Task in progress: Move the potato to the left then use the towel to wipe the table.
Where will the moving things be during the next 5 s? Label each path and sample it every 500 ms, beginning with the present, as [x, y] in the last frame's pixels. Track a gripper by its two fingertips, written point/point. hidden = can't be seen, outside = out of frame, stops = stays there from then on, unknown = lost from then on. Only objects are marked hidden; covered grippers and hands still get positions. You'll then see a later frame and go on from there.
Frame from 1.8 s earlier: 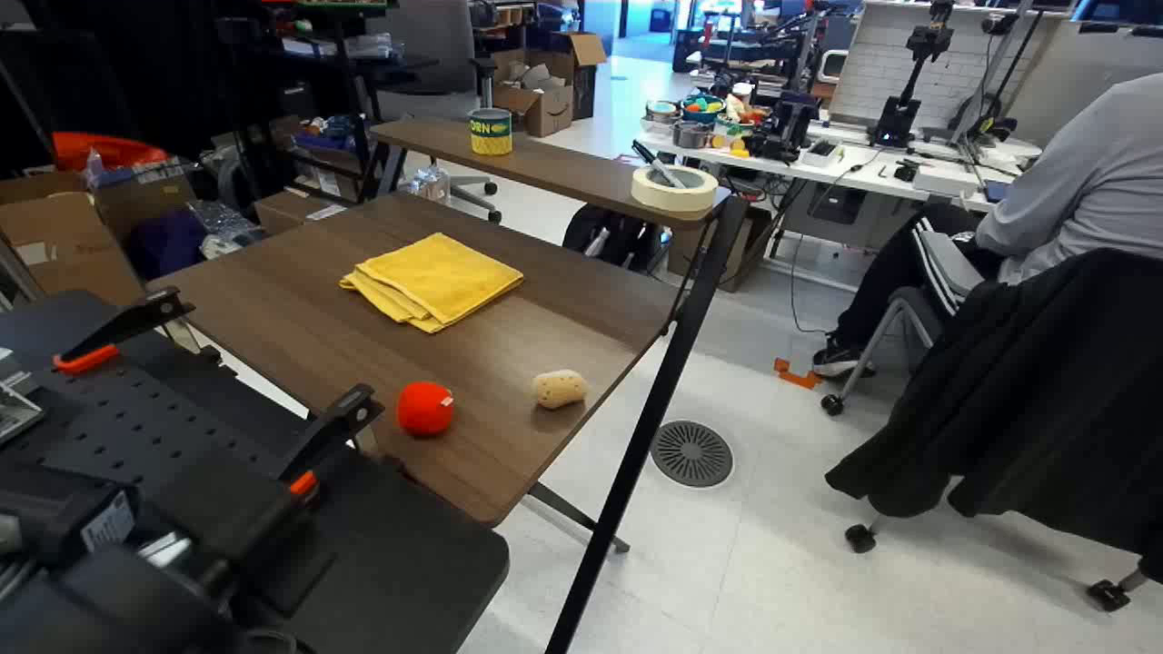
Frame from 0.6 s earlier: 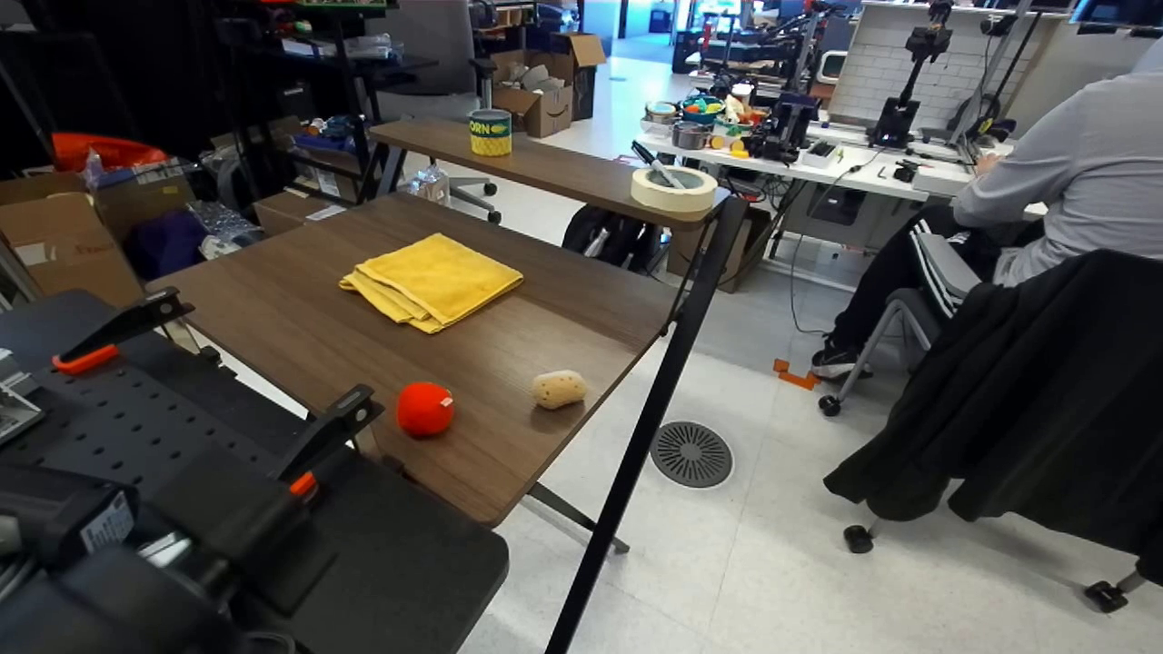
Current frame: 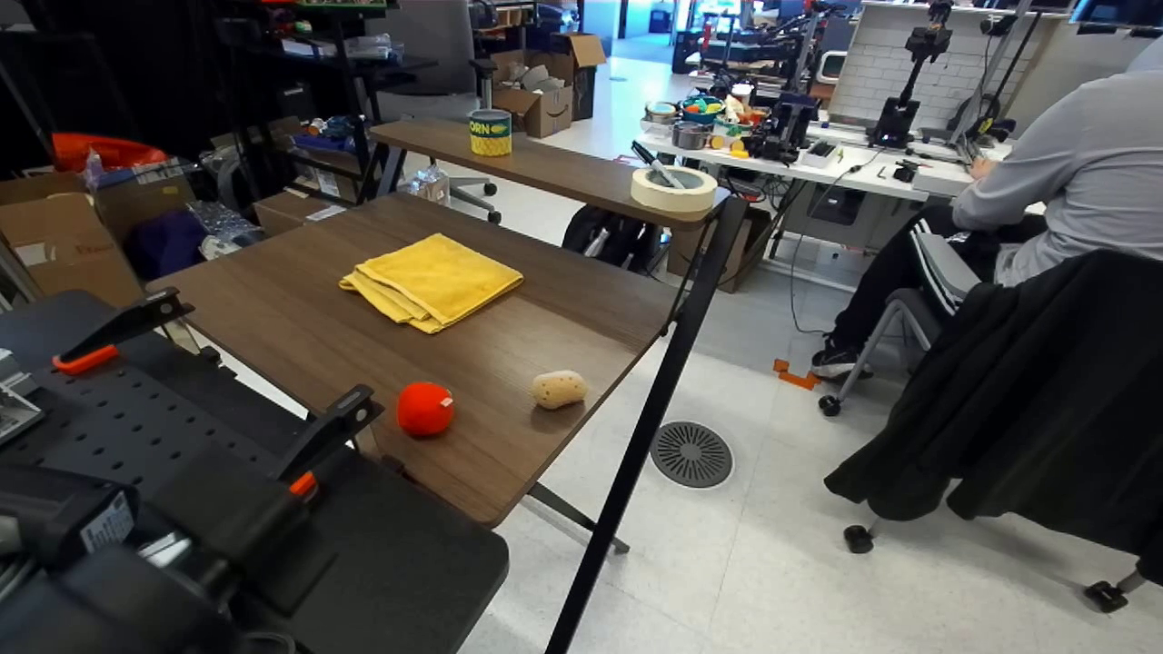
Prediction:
gripper: outside outside [115, 123]/[73, 72] [251, 127]/[203, 79] [520, 280]/[473, 214] [548, 313]/[503, 244] [576, 326]/[536, 260] [608, 330]/[572, 278] [614, 369]/[580, 320] [612, 376]/[578, 326] [592, 402]/[560, 351]

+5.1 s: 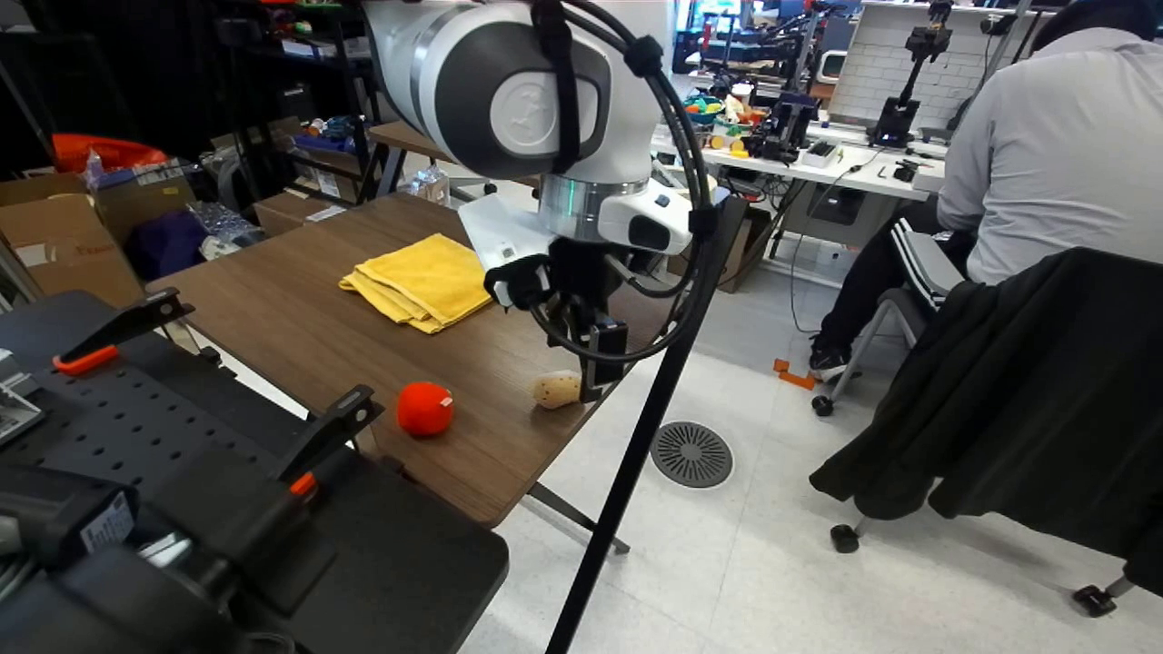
beige toy potato: [558, 389] [558, 389] [558, 389] [544, 376] [468, 240] [416, 158] [433, 193] [444, 224] [446, 229] [458, 236] [432, 231]
gripper: [589, 401]/[558, 351] [584, 397]/[553, 347] [576, 406]/[551, 364] [551, 401]/[543, 385] [487, 263]/[479, 255] [415, 173]/[406, 167] [444, 205]/[436, 199] [450, 239]/[442, 235] [452, 243]/[444, 239] [482, 251]/[457, 238] [437, 216]/[422, 209]

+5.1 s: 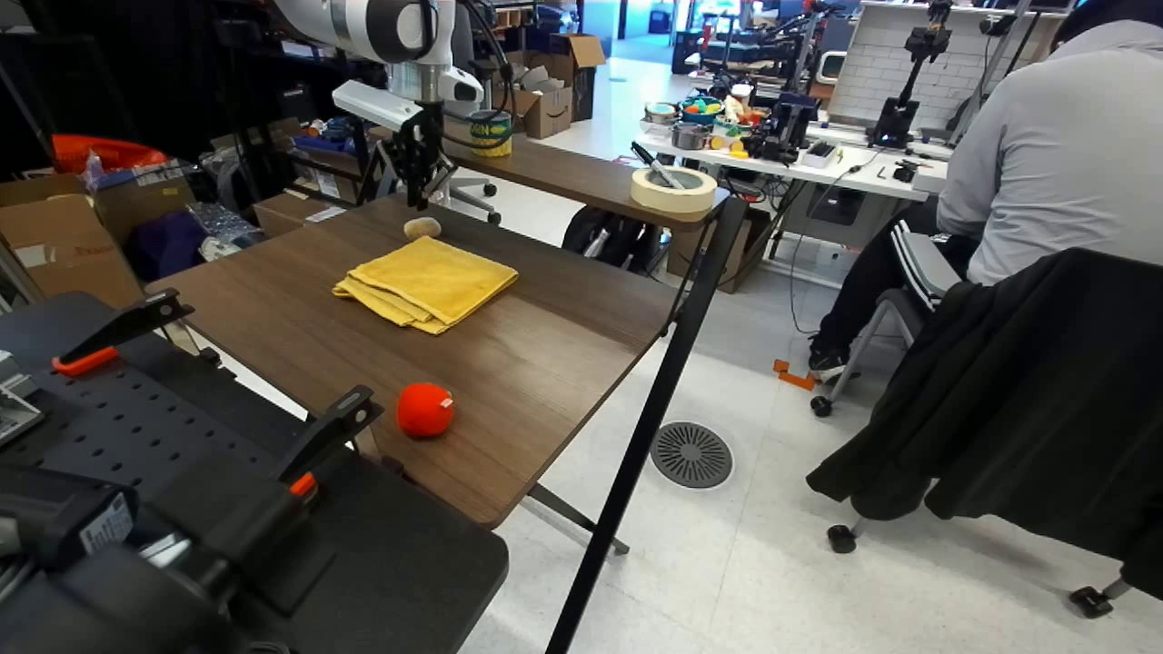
folded yellow towel: [425, 283] [425, 283] [425, 283] [425, 283] [425, 283] [425, 283] [425, 283] [429, 296] [432, 302] [446, 310] [445, 314]
gripper: [425, 211]/[416, 207] [409, 212]/[400, 208] [425, 214]/[400, 204] [446, 211]/[403, 194] [443, 212]/[401, 195] [443, 212]/[401, 195] [443, 214]/[401, 197] [467, 288]/[427, 266] [472, 301]/[432, 277] [481, 290]/[440, 265] [484, 312]/[443, 285]

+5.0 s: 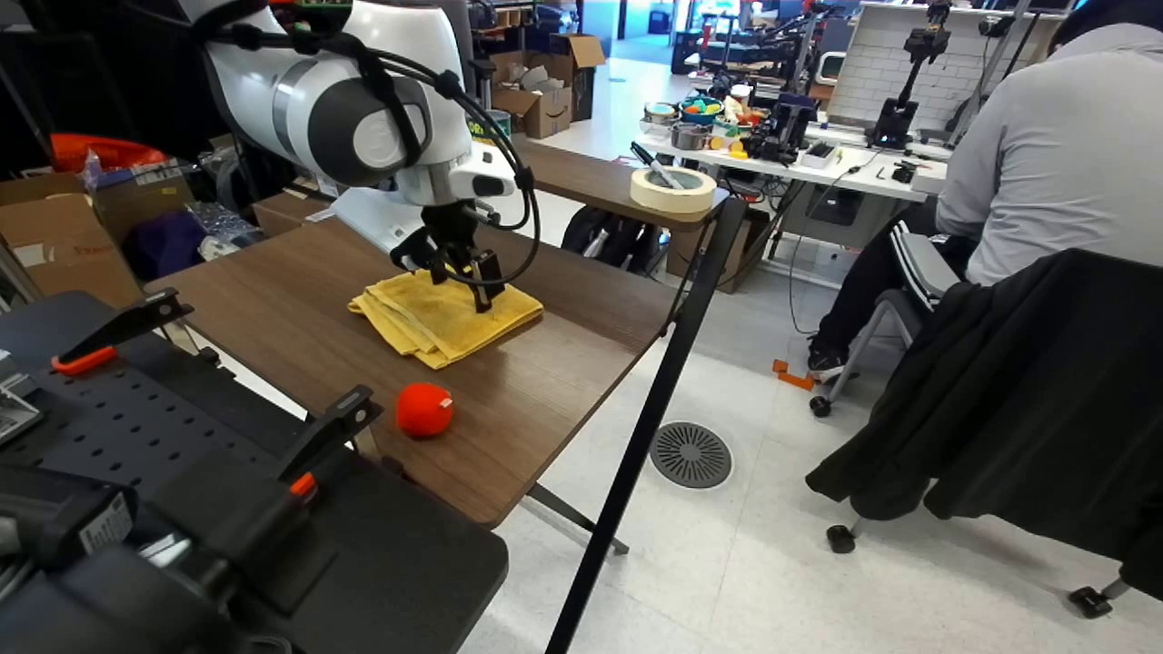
folded yellow towel: [445, 314] [450, 314] [534, 338] [582, 324] [509, 276] [511, 317] [506, 402] [473, 393] [377, 319] [305, 274] [305, 273]
red plush tomato: [425, 409] [425, 409] [425, 409] [425, 409] [425, 409] [425, 409] [411, 437] [400, 434] [334, 411] hidden hidden
gripper: [484, 312]/[443, 285] [487, 316]/[447, 288] [570, 363]/[538, 325] [613, 351]/[596, 303] [536, 298]/[516, 258] [538, 340]/[511, 305] [542, 427]/[503, 390] [515, 395]/[471, 373] [414, 318]/[368, 308] [347, 262]/[302, 255] [487, 274]/[451, 252]

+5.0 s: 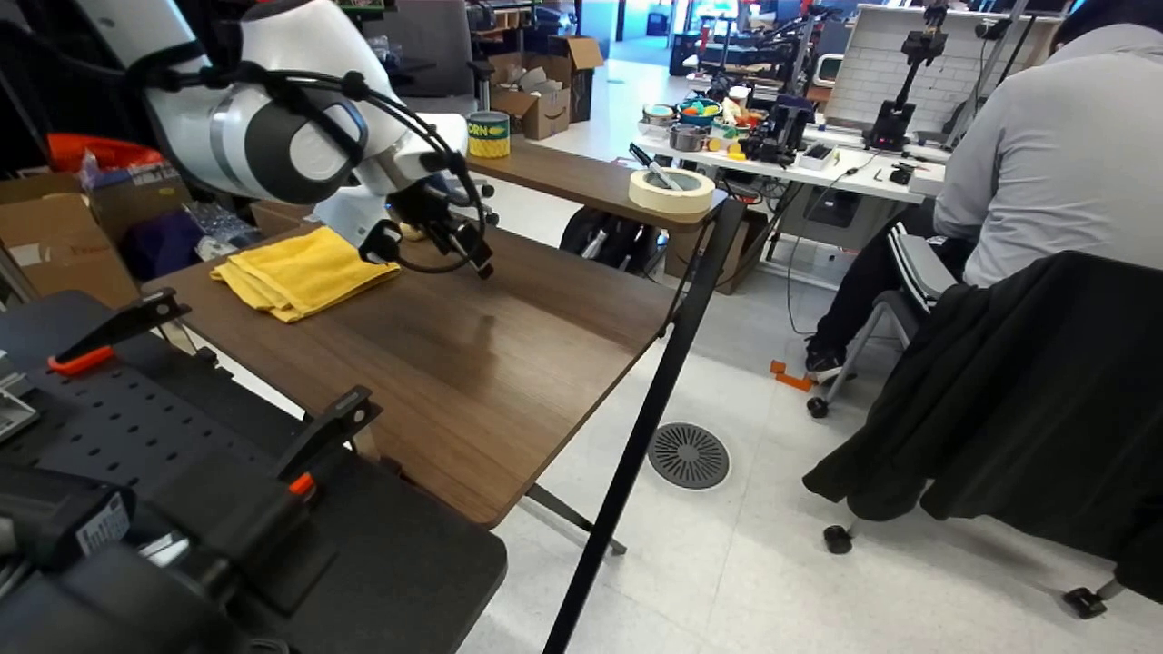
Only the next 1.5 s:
gripper: [487, 274]/[451, 252] [503, 294]/[467, 268] [502, 295]/[466, 268] [492, 258]/[454, 229]

